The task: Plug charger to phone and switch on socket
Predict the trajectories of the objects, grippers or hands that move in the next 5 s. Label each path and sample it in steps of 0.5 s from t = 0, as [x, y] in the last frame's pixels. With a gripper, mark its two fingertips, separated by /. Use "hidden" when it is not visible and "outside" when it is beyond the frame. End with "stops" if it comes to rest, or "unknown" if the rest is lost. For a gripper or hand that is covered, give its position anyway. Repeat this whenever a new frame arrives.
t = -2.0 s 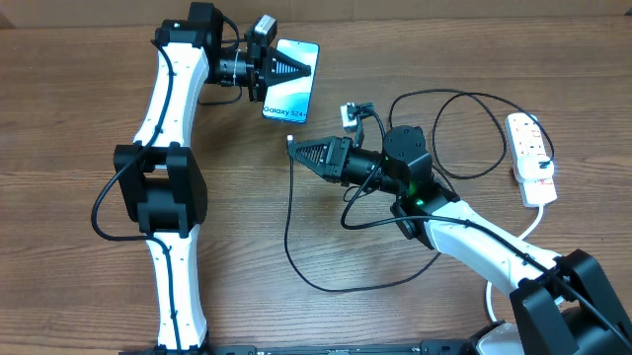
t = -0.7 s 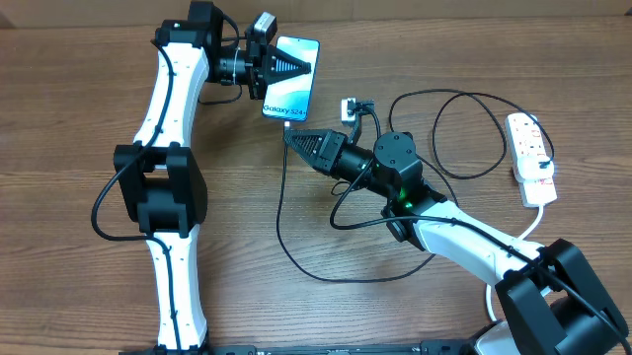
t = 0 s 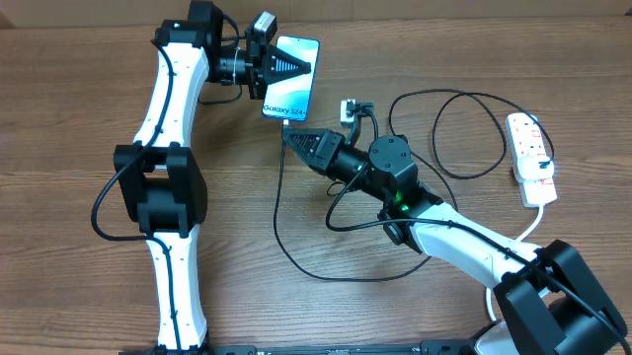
robot's right gripper: [287, 134]/[287, 134] [288, 133]/[288, 133] [288, 133]/[288, 133] [288, 133]/[288, 133] [288, 132]/[288, 132] [287, 132]/[287, 132] [289, 131]/[289, 131] [302, 113]/[304, 117] [291, 119]/[300, 133] [297, 133]/[302, 138] [293, 138]/[296, 140]

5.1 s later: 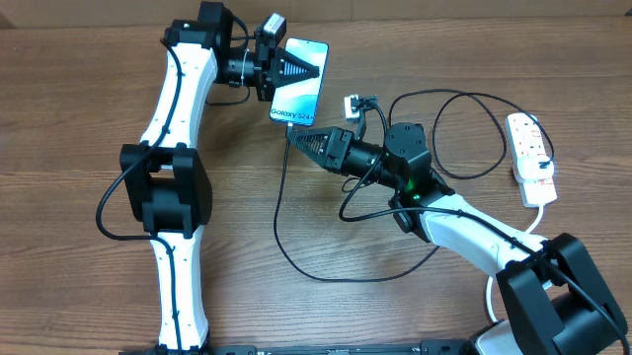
blue-screen smartphone: [299, 82] [303, 83] [302, 83] [302, 82] [304, 84] [304, 86] [304, 84] [303, 81] [303, 82] [307, 96] [319, 90]
robot's left gripper: [317, 73]/[317, 73] [320, 74]/[320, 74] [320, 74]/[320, 74] [319, 73]/[319, 73] [321, 75]/[321, 75] [322, 79]/[322, 79] [325, 81]/[325, 81] [324, 75]/[324, 75] [317, 72]/[317, 72] [325, 97]/[325, 97] [337, 84]/[337, 84]
robot's right gripper: [294, 137]/[296, 138] [294, 135]/[296, 136] [292, 136]/[292, 136] [289, 134]/[289, 134] [294, 135]/[294, 135] [293, 137]/[293, 137] [301, 115]/[308, 124] [299, 121]/[313, 134] [308, 146]/[326, 153] [319, 155]/[340, 161] [319, 156]/[341, 160]

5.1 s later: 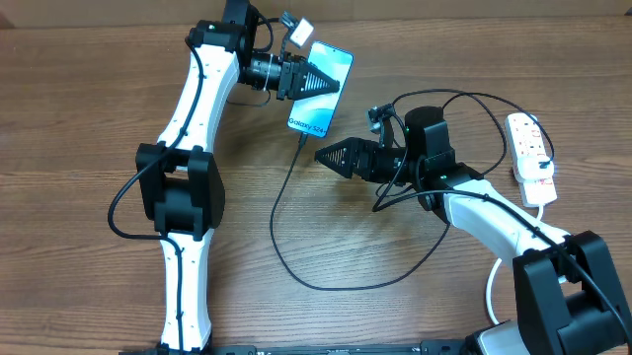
blue-screen smartphone: [321, 89] [309, 102] [302, 121] [307, 136] [311, 140] [315, 144] [322, 149] stops
robot's left gripper: [337, 83]/[337, 83] [322, 98]/[322, 98] [312, 118]/[312, 118] [316, 132]/[316, 132] [309, 138]/[319, 135] [307, 140]/[320, 137] [303, 144]/[319, 140] [272, 119]/[289, 111] [249, 119]/[273, 107] [244, 122]/[278, 105] [244, 121]/[278, 104]
robot's right gripper: [319, 157]/[341, 161] [329, 153]/[352, 160] [336, 161]/[363, 173] [347, 160]/[379, 173] [349, 159]/[381, 173] [350, 161]/[382, 175] [350, 162]/[382, 175] [367, 172]/[369, 172] [416, 167]/[416, 167] [534, 178]/[534, 178] [569, 173]/[569, 173]

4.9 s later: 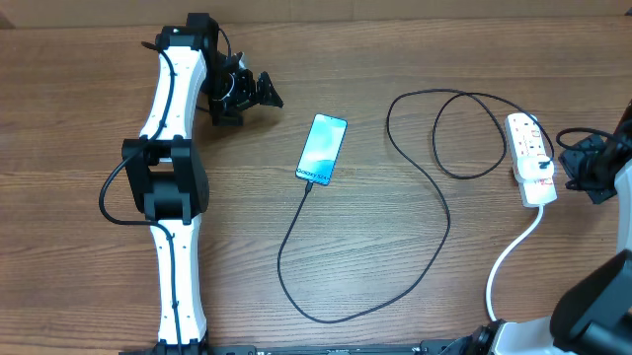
robot's right gripper: [572, 173]/[572, 173] [560, 177]/[560, 177] [559, 179]/[559, 179] [550, 182]/[550, 182] [545, 185]/[545, 185] [553, 177]/[557, 182] [533, 143]/[566, 179] [517, 132]/[554, 163] [466, 114]/[512, 126] stops

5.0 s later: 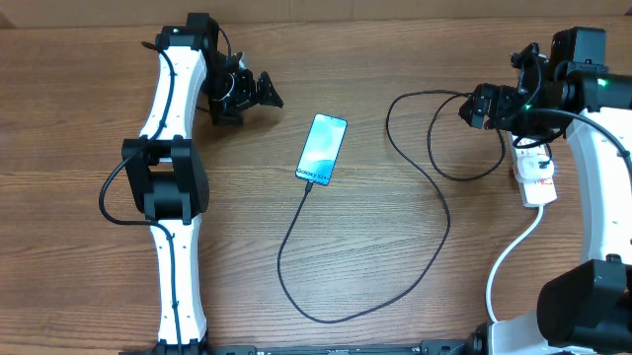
robot's left gripper: [244, 121]/[278, 104] [244, 121]/[278, 104] [244, 121]/[278, 104] [244, 121]/[278, 104] [244, 119]/[278, 102] [236, 55]/[280, 44] [244, 56]/[305, 63] [247, 47]/[311, 57] [292, 42]/[351, 56] [304, 62]/[356, 75] [308, 75]/[356, 86]

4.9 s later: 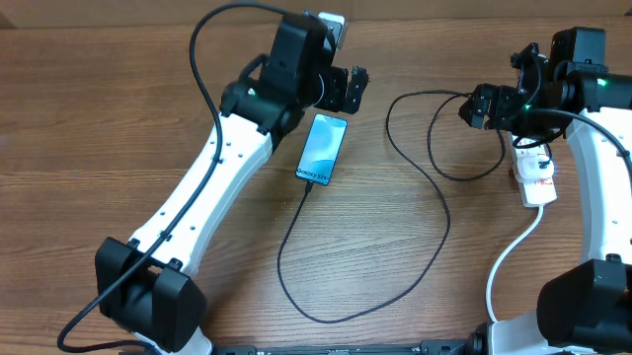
robot's left gripper: [309, 68]/[358, 80] [295, 92]/[343, 104] [242, 135]/[285, 131] [214, 183]/[250, 174] [207, 203]/[242, 194] [194, 222]/[230, 209] [179, 209]/[227, 207] [169, 207]/[223, 209] stops

